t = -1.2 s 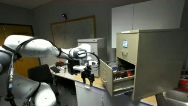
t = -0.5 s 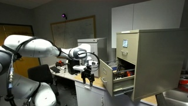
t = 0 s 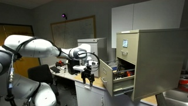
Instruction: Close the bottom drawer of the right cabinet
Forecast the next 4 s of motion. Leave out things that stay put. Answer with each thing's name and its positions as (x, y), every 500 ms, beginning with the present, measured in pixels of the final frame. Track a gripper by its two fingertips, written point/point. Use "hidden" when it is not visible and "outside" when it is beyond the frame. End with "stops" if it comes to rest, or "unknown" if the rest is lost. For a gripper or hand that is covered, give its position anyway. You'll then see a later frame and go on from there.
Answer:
beige metal file drawer: (116, 77) (116, 77) (116, 77) (116, 77) (118, 77) (121, 76) (124, 76) (127, 75) (129, 75)
gripper: (92, 87)/(85, 84) (93, 83)/(87, 81) (97, 75)/(94, 75) (100, 70)/(100, 70) (103, 62)/(103, 62) (109, 65)/(109, 65) (116, 64)/(116, 64) (123, 60)/(123, 60) (123, 59)/(123, 59)

